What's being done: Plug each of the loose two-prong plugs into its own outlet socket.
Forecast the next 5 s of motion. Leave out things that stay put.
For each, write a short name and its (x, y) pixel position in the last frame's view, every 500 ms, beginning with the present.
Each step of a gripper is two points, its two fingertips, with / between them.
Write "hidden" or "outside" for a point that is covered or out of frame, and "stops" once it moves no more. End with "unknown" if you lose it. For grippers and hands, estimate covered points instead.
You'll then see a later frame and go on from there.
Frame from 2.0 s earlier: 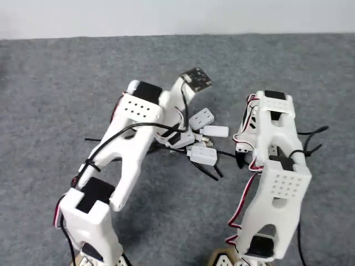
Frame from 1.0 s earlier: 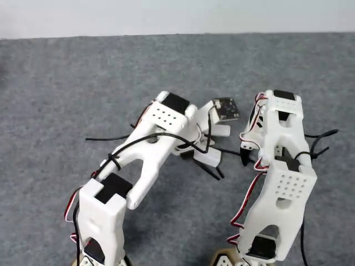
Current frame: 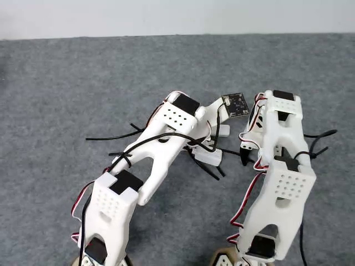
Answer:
white outlet socket with black cord: (208, 156) (208, 156) (210, 155) (212, 154) hidden (179, 142) (194, 169) (197, 176) stops
left gripper: (183, 134)/(191, 150) (183, 132)/(192, 151) (180, 132)/(194, 156) (181, 136)/(191, 154) (179, 134)/(184, 140) (156, 137)/(160, 141) (121, 147)/(125, 150) (123, 157)/(127, 161) (112, 167)/(117, 170) (96, 177)/(102, 179) (89, 182)/(94, 183)
right gripper: (245, 166)/(262, 161) (245, 166)/(262, 161) (245, 166)/(262, 161) (245, 166)/(262, 161) (245, 166)/(262, 161) (245, 166)/(262, 161) (245, 166)/(262, 161) (245, 166)/(262, 161) (237, 161)/(254, 155) (227, 154)/(244, 148) (204, 177)/(219, 166)

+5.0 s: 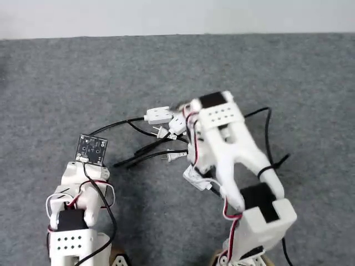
white outlet socket with black cord: (197, 176) hidden hidden hidden hidden hidden hidden hidden hidden (44, 165) (44, 165)
left gripper: (89, 182)/(94, 183) (79, 184)/(85, 184) (68, 186)/(74, 185) (68, 186)/(74, 185) (72, 186)/(77, 186) (56, 203)/(62, 202) (36, 226)/(41, 223) (15, 248)/(20, 244) (11, 252)/(16, 248) stops
right gripper: (204, 177)/(219, 166) (194, 188)/(208, 173) (187, 193)/(204, 175) (198, 204)/(211, 187) (180, 191)/(188, 181) (147, 182)/(153, 173) (112, 175)/(117, 167) (78, 169)/(82, 161) (76, 156)/(80, 142) (83, 141)/(88, 119) (155, 107)/(172, 91)

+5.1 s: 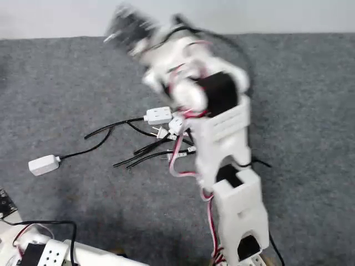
left gripper: (11, 252)/(16, 248) (12, 251)/(17, 247) (14, 249)/(19, 245) (18, 245)/(23, 241) (27, 236)/(32, 233) (41, 217)/(46, 215) (63, 180)/(69, 181) (117, 154)/(125, 159) (161, 131)/(172, 140) (166, 119)/(180, 131) (163, 119)/(175, 129)
right gripper: (169, 100)/(189, 86) (249, 86)/(269, 81) (252, 114)/(272, 110) (223, 141)/(240, 133) (232, 159)/(249, 152) (237, 170)/(253, 166) (233, 178)/(248, 175) (241, 176)/(257, 174) (247, 174)/(262, 173) (245, 173)/(260, 172) (244, 173)/(259, 172)

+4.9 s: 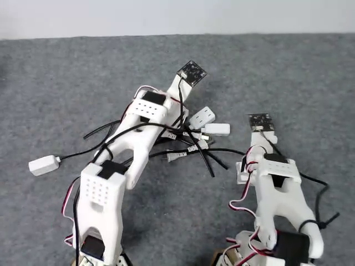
left gripper: (162, 118)/(175, 129) (169, 124)/(176, 130) (164, 114)/(171, 119) (59, 137)/(66, 143) (4, 176)/(11, 181) (11, 177)/(22, 179) (14, 170)/(43, 170) (20, 155)/(58, 152) (32, 157)/(68, 157) (35, 160)/(69, 164) (37, 163)/(68, 170)

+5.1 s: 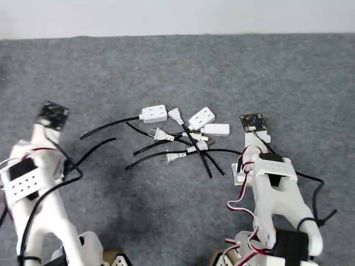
white outlet socket with black cord: (154, 114) (154, 114) (154, 114) (154, 114) (154, 114) (154, 114) (154, 114) (154, 114) (153, 113) (151, 112) (141, 110)
left gripper: (37, 164)/(68, 172) (41, 171)/(66, 181) (41, 184)/(51, 192) (19, 185)/(30, 192) (17, 169)/(36, 177) (81, 113)/(117, 121) (94, 110)/(126, 124) (93, 113)/(120, 130) (96, 116)/(113, 132) (104, 117)/(108, 124) (90, 112)/(94, 120)

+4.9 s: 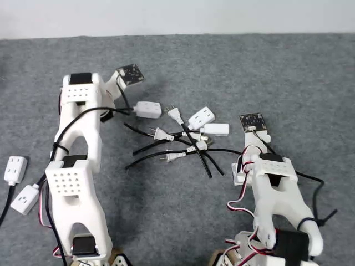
white outlet socket with black cord: (148, 110) (125, 112) (113, 129) (101, 138) (90, 147) hidden hidden hidden hidden hidden hidden
left gripper: (100, 112)/(104, 120) (62, 112)/(66, 120) (40, 142)/(44, 150) (41, 138)/(46, 147) (42, 134)/(48, 144) (53, 135)/(60, 148) (72, 140)/(79, 155) (79, 143)/(85, 158) (69, 141)/(73, 153) (25, 151)/(31, 163) (13, 162)/(19, 175)

